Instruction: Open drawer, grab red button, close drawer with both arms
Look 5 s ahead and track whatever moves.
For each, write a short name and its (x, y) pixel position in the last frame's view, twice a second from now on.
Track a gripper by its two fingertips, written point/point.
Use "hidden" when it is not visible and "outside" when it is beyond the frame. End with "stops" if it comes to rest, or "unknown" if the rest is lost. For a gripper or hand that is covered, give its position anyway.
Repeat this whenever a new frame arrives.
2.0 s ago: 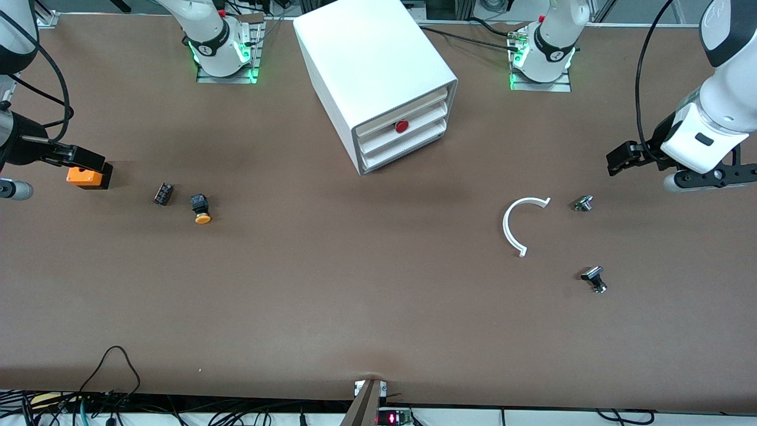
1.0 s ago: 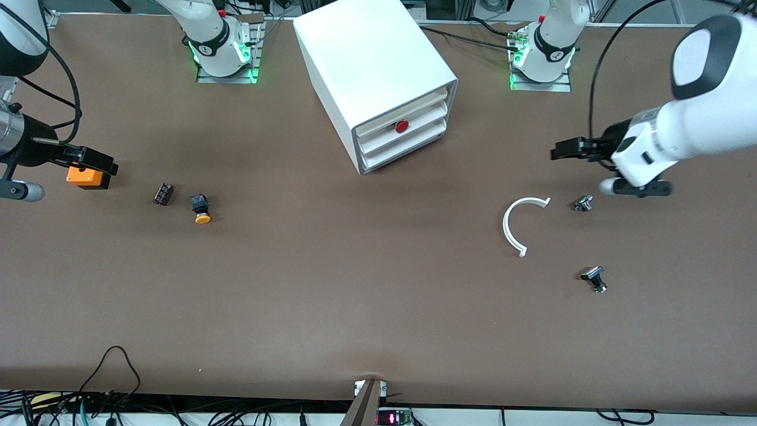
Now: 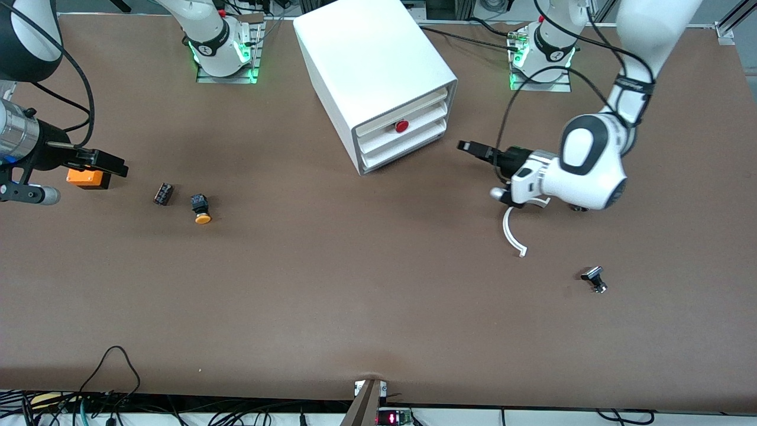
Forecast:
red push button: (395, 116) (395, 116) (395, 116) (395, 116) (396, 121) (408, 143) (421, 161) (429, 173) (433, 182) stops
white drawer: (382, 91) (382, 91) (382, 91) (382, 91) (384, 95) (395, 116) (407, 134) (415, 146) (419, 155) stops
robot's left gripper: (457, 145)/(473, 153) (432, 130)/(446, 141) (424, 117)/(432, 130) (418, 117)/(422, 124) (419, 121)/(421, 124) (429, 144)/(431, 148) (446, 165)/(448, 168) (454, 177)/(457, 180) (460, 188)/(469, 196) (512, 194)/(536, 209) (596, 167)/(633, 177)
robot's right gripper: (82, 166)/(124, 172) (82, 166)/(124, 173) (82, 166)/(124, 173) (82, 167)/(124, 173) (82, 167)/(123, 173) (83, 169)/(124, 175) (99, 174)/(142, 178) (133, 175)/(176, 174) (206, 166)/(250, 159) (294, 164)/(334, 148) (366, 164)/(402, 143)

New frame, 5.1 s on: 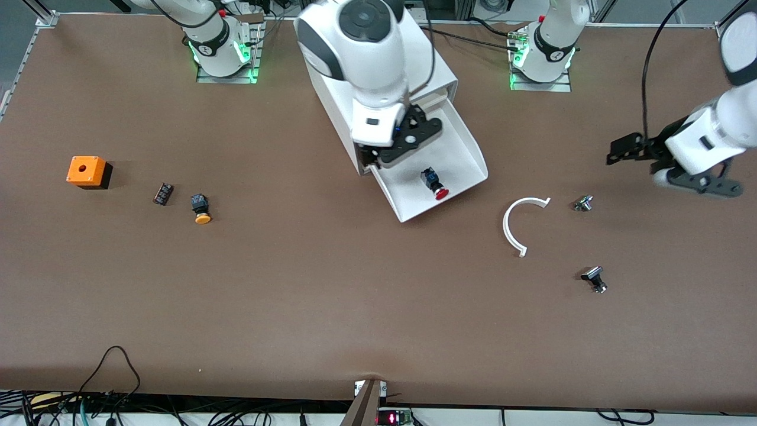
red push button: (434, 183) (434, 183) (434, 183) (434, 181) (433, 176) (413, 173) (344, 196) (258, 238) (216, 241) (212, 220) (214, 213)
robot's left gripper: (608, 161)/(648, 170) (650, 150)/(701, 154) (650, 151)/(701, 154) (644, 152)/(693, 156) (643, 153)/(691, 157) (641, 154)/(689, 158) (639, 154)/(687, 158) (637, 156)/(684, 162) (629, 167)/(673, 173) (574, 197)/(612, 192) (495, 217)/(526, 204)
robot's right gripper: (378, 166)/(412, 145) (407, 174)/(437, 155) (415, 180)/(444, 162) (423, 187)/(441, 176) (424, 185)/(434, 178) (416, 167)/(427, 159) (332, 195)/(344, 187) (245, 242)/(258, 235) (203, 236)/(215, 230) (201, 218)/(212, 214) (207, 210)/(217, 206)

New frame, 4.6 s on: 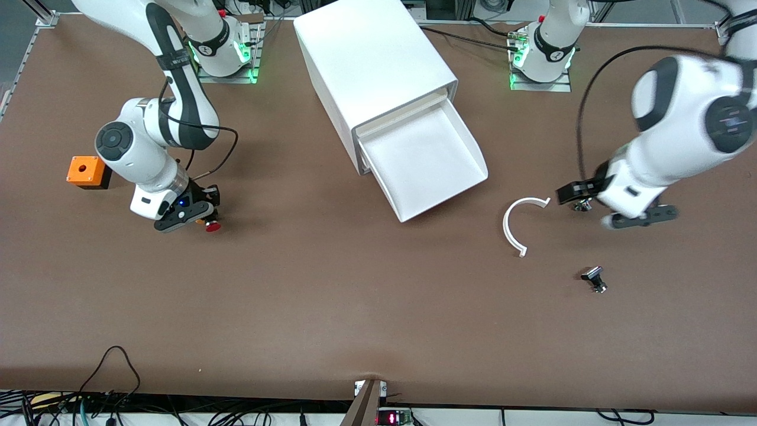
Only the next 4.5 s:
red push button: (212, 217) (215, 212) (216, 207) (216, 204) stops
white drawer: (420, 156) (420, 156) (416, 151) (409, 141) (402, 132) (387, 102) (382, 92) stops
robot's left gripper: (559, 201)/(596, 194) (481, 218)/(511, 204) (453, 223)/(481, 207) (434, 213)/(461, 196) (413, 195)/(440, 179) (390, 163)/(416, 147) (385, 149)/(412, 133) (406, 171)/(435, 155) (477, 212)/(508, 194) (567, 193)/(608, 184)
robot's right gripper: (202, 216)/(213, 212) (207, 210)/(218, 206) (207, 211)/(219, 206) (197, 213)/(226, 201) (197, 218)/(227, 205) (182, 221)/(214, 206) (137, 214)/(173, 198) (102, 194)/(142, 180) (90, 185)/(132, 174) (64, 169)/(107, 158)

